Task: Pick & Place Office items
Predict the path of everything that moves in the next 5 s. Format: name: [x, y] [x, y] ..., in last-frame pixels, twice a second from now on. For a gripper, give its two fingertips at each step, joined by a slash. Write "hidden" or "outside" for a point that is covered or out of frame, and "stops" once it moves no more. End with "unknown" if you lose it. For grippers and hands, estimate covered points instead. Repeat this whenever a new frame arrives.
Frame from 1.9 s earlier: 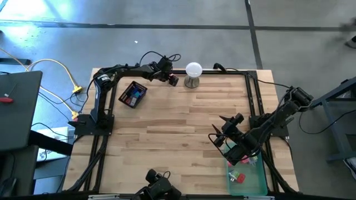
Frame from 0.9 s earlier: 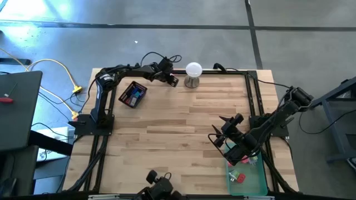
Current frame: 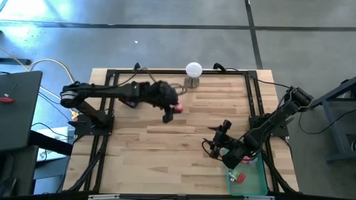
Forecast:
small pink bottle: [178, 108] [181, 130] [183, 135] [183, 135] [182, 136] [181, 137] [181, 137] [187, 138] [209, 146] [226, 156] [242, 165]
robot's left gripper: [180, 104]/[180, 109] [184, 129]/[183, 135] [186, 133]/[185, 139] [186, 133]/[185, 139] [186, 133]/[185, 140] [186, 133]/[185, 140] [185, 133]/[184, 141] [182, 134]/[181, 143] [179, 134]/[178, 143] stops
robot's right gripper: [204, 136]/[208, 127] [195, 143]/[198, 133] [187, 141]/[189, 130] [183, 139]/[185, 129] [181, 142]/[182, 133] [181, 141]/[182, 135] [182, 141]/[182, 135] [186, 140]/[187, 134] [206, 146]/[207, 141] [229, 167]/[230, 162] [247, 177]/[249, 174]

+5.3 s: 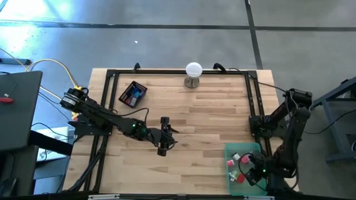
robot's left gripper: [179, 132]/[178, 141] [179, 132]/[178, 141] [179, 133]/[178, 141] [177, 132]/[176, 141] [171, 135]/[170, 144] [165, 125]/[165, 128] [153, 106]/[153, 106] [141, 105]/[141, 105] [140, 110]/[140, 110] [140, 113]/[140, 113] [137, 114]/[137, 114]
robot's right gripper: [252, 177]/[256, 174] [250, 176]/[255, 173] [249, 173]/[254, 170] [246, 170]/[249, 167] [227, 149]/[228, 147] [219, 128]/[219, 128] [223, 111]/[223, 111] [224, 111]/[224, 111] [220, 110]/[220, 110] [218, 114]/[218, 114] [222, 112]/[222, 112]

